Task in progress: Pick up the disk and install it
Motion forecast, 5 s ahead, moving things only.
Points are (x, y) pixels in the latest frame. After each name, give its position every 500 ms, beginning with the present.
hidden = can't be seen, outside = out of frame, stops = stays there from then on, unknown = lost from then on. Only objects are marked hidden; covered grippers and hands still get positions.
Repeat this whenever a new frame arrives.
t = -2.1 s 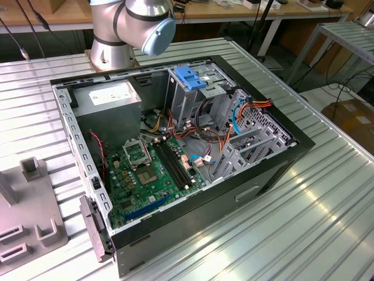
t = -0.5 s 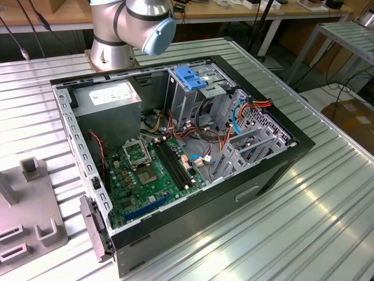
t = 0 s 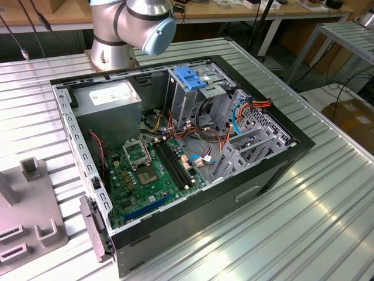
hard disk in blue caddy: hidden hidden hidden hidden hidden hidden (1, 98) (1, 96) (2, 94) (3, 91) (4, 89)

